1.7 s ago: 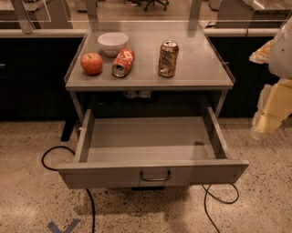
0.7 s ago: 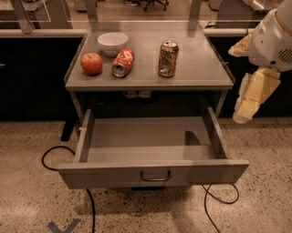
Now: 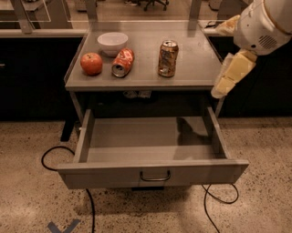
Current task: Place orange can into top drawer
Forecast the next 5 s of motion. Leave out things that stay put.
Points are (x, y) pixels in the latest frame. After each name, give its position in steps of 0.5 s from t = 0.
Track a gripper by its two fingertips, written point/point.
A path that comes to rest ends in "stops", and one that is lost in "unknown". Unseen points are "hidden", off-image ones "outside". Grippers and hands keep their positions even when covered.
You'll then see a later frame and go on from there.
robot gripper with yellow fingers: (215, 95)/(215, 30) (213, 94)/(214, 31) (204, 89)/(207, 34) (193, 83)/(197, 39) (182, 76)/(187, 43) (177, 84)/(188, 51) (170, 96)/(186, 61) (168, 94)/(187, 59) (166, 85)/(192, 47) (162, 80)/(190, 41) (157, 76)/(186, 38)

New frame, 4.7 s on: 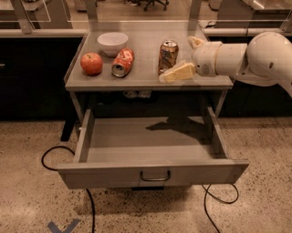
orange can: (168, 59) (168, 59) (168, 59) (166, 59) (164, 59) (166, 61) (172, 64) (179, 67) (179, 78) (176, 95) (174, 111)
robot gripper with yellow fingers: (160, 79)/(189, 39) (156, 74)/(184, 38) (151, 70)/(179, 37) (149, 64)/(172, 39) (151, 60)/(166, 42) (154, 60)/(166, 44) (159, 63)/(172, 45) (163, 66)/(179, 46) (163, 78)/(179, 58) (160, 93)/(176, 74) (157, 108)/(173, 90)

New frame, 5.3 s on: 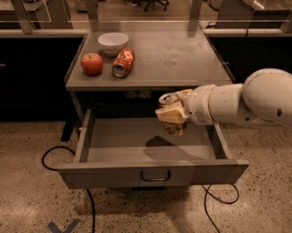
orange can: (172, 114) (167, 119) (166, 118) (166, 116) (158, 124) (155, 127) stops
robot gripper with yellow fingers: (156, 113)/(172, 94) (151, 117)/(166, 100) (150, 116)/(165, 99) (150, 114)/(165, 98) (145, 122)/(158, 108) (141, 124)/(155, 111) (141, 125)/(153, 112) stops

